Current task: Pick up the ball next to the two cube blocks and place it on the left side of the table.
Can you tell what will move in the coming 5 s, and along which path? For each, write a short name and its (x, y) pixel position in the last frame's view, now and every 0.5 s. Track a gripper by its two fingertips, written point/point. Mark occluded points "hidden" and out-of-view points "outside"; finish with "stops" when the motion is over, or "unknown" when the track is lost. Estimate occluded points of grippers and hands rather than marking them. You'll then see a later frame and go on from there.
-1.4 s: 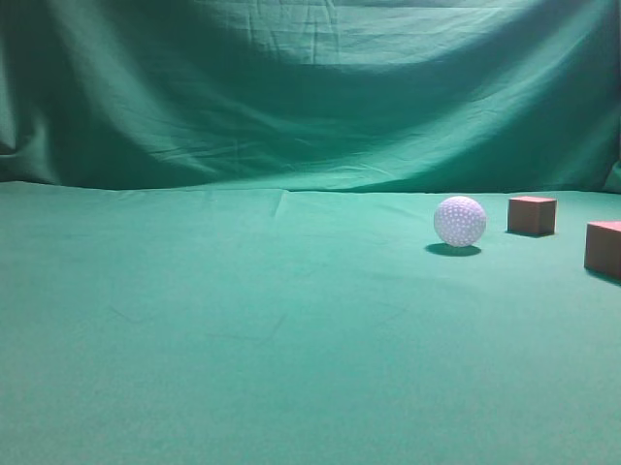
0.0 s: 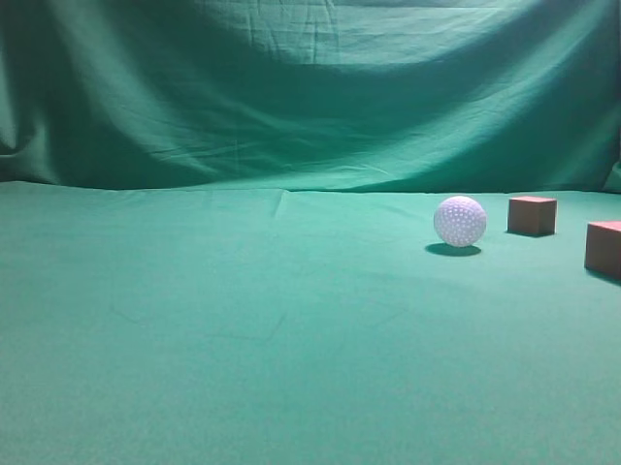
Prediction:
white dimpled ball: (460, 221) (460, 221) (460, 221) (460, 221) (460, 221) (389, 156) (270, 48) (85, 92) (26, 182) (23, 204) (21, 212)
robot's right gripper: outside outside outside (467, 94)/(473, 95) (424, 196)/(482, 200) (436, 230)/(465, 230) (268, 55)/(297, 68) (16, 108)/(55, 114) outside/(34, 199) outside/(50, 197) outside

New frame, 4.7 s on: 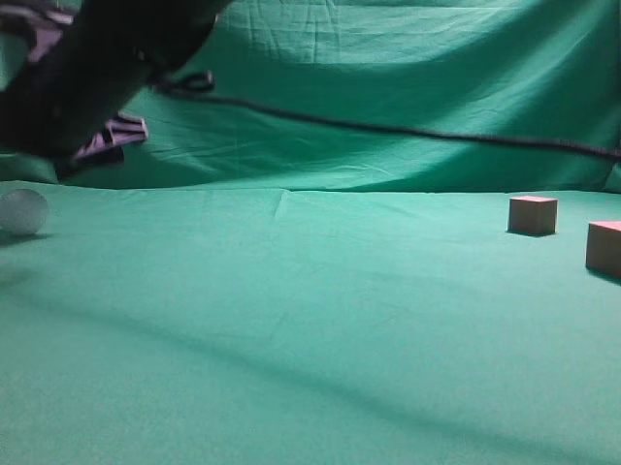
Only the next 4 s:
robot's right gripper: outside/(45, 165) outside outside outside outside stops

